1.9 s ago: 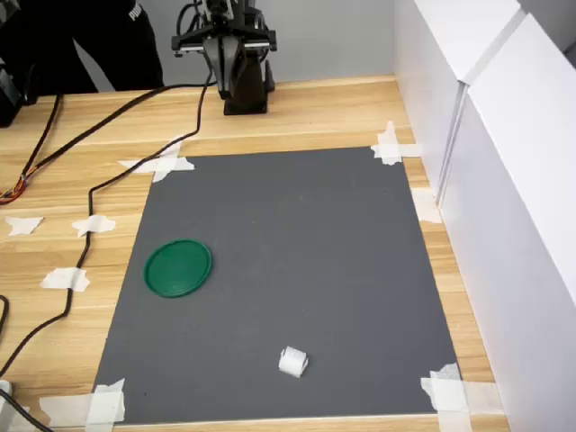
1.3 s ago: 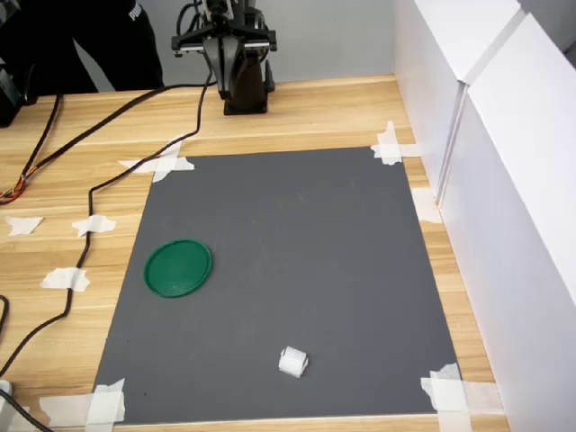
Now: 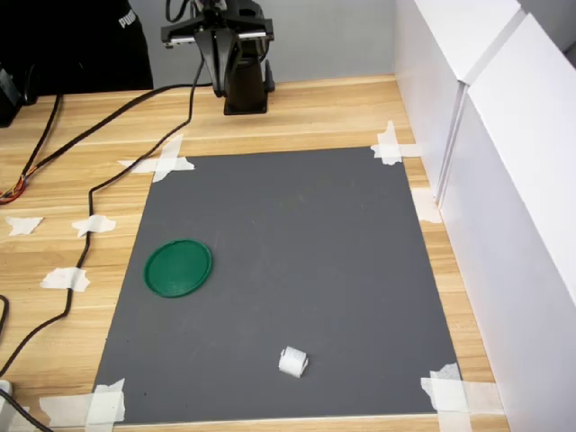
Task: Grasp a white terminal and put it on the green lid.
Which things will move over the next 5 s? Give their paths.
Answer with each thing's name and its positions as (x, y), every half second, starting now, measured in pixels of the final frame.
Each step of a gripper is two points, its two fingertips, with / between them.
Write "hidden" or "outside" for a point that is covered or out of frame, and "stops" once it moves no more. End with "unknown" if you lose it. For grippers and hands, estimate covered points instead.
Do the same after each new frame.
white terminal: (293, 362) (293, 362) (293, 362) (293, 362) (293, 362) (293, 362) (293, 362) (293, 362) (293, 362) (291, 352) (286, 326)
gripper: (223, 98)/(223, 98) (209, 119)/(209, 119) (221, 164)/(218, 165) (258, 194)/(200, 229) (316, 230)/(259, 277) (314, 294)/(264, 340) (316, 326)/(266, 371) (318, 340)/(268, 382) (319, 343)/(270, 385) (317, 344)/(281, 375) (297, 336)/(277, 353)

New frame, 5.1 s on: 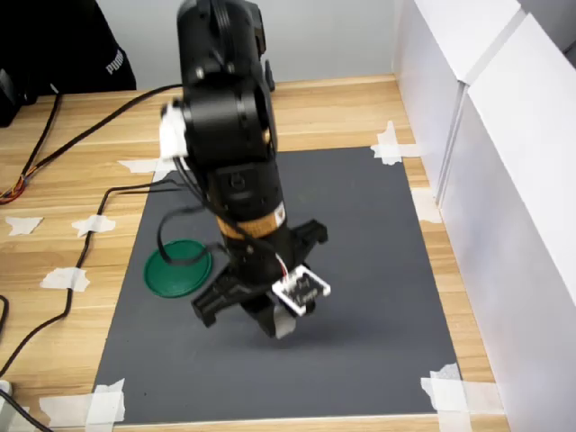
white terminal: (285, 321) (223, 238) (163, 224) (164, 244) (170, 251) stops
gripper: (292, 322)/(272, 339) (230, 228)/(204, 244) (174, 217)/(149, 230) (177, 240)/(155, 252) (182, 243)/(162, 256) (187, 243)/(159, 261) (171, 196)/(140, 204) (196, 94)/(195, 94) (212, 59)/(212, 59) (222, 77)/(222, 77) (225, 93)/(225, 93)

